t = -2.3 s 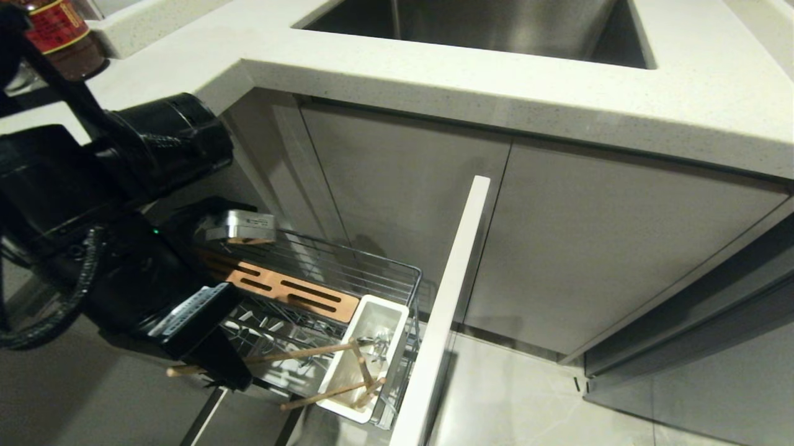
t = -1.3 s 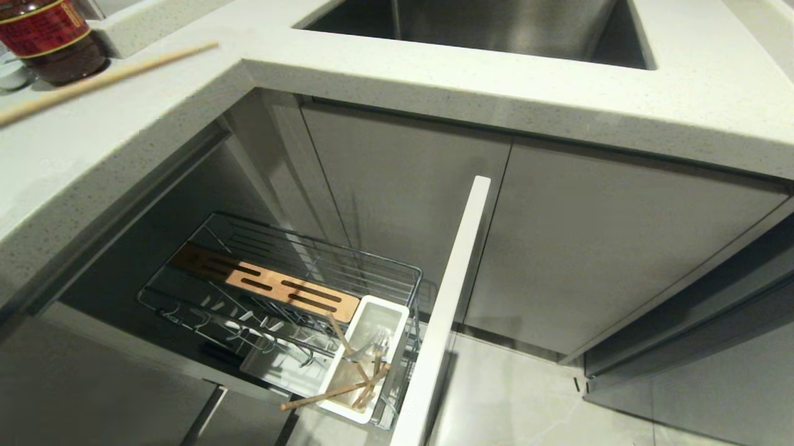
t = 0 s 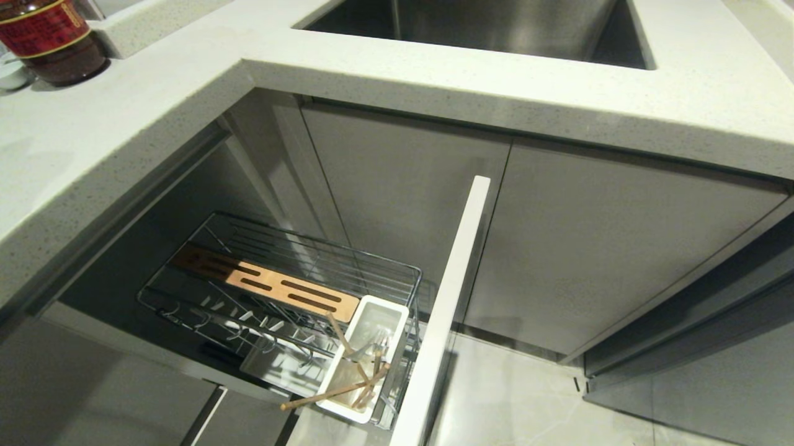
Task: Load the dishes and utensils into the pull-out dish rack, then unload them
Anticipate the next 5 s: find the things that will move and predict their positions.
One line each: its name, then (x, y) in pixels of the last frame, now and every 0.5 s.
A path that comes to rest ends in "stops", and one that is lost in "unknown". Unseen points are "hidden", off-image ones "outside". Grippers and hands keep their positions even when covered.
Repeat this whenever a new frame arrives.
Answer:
robot's left gripper: outside outside outside outside outside outside outside outside (197, 311) (261, 386) (280, 417)

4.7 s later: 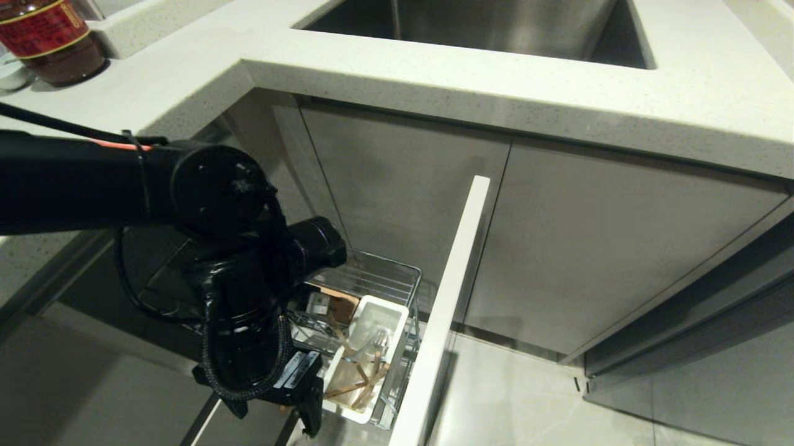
wooden chopstick: (330, 394) (332, 395) (329, 393) (312, 389) (280, 386) (196, 291) (92, 163) hidden hidden hidden hidden
metal fork: (373, 348) (376, 349) (375, 349) (368, 348) (359, 349) stops
pull-out wire dish rack: (310, 322) (312, 323) (309, 322) (301, 319) (293, 317) stops
robot's left gripper: (271, 412) (289, 415) (290, 413) (287, 407) (239, 417) (141, 384) outside outside outside outside outside

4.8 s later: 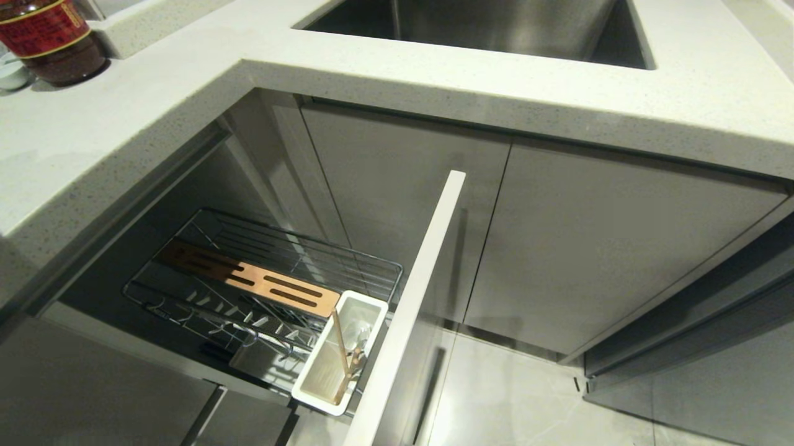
robot's left gripper: outside outside outside outside outside outside (55, 117) (214, 287) (279, 338) (321, 356) (335, 359)

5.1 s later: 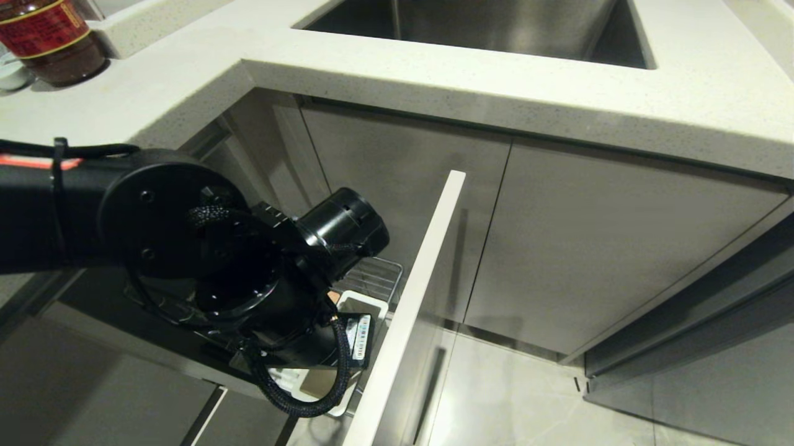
pull-out wire dish rack: (290, 316) (294, 317) (306, 321) (315, 325) stops
robot's left gripper: (335, 359) (334, 357) (339, 351) (338, 347) (352, 360) (358, 363) (359, 364) (361, 366) (357, 357) (333, 358) (318, 368)

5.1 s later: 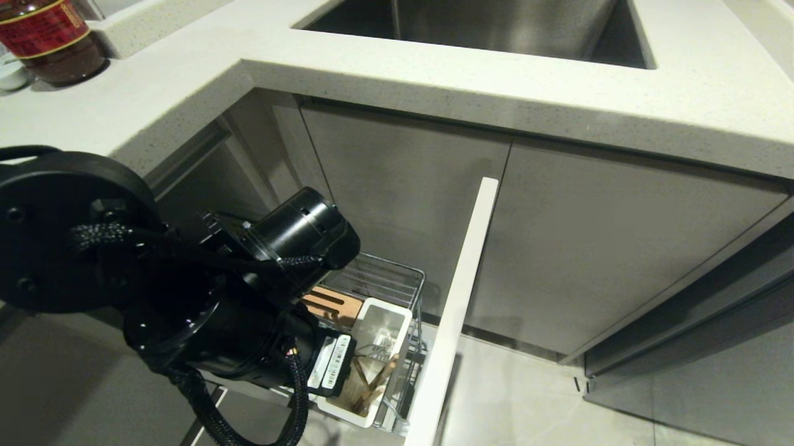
robot's left gripper: (318, 368) (328, 362) (334, 371) (337, 370) (337, 371) (333, 368) (312, 365) (318, 361) (335, 365) stops

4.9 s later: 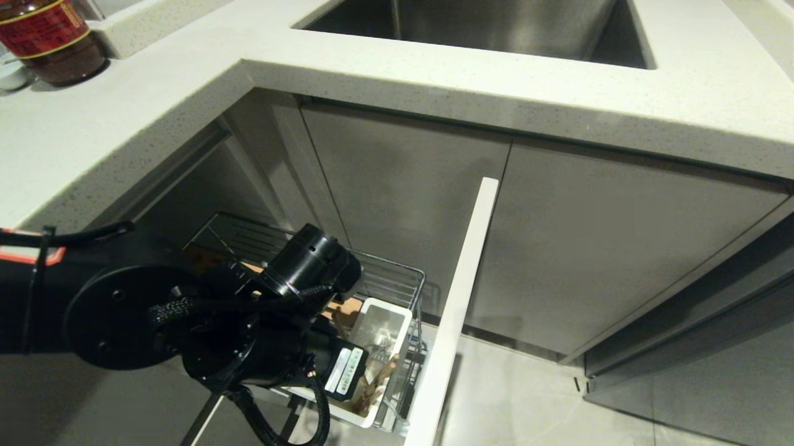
metal fork: (373, 353) (368, 347) (351, 336) (330, 325) (298, 305) (234, 225) hidden hidden hidden hidden hidden
robot's left gripper: (336, 364) (336, 364) (332, 353) (308, 345) (259, 323) (150, 247) outside outside stops

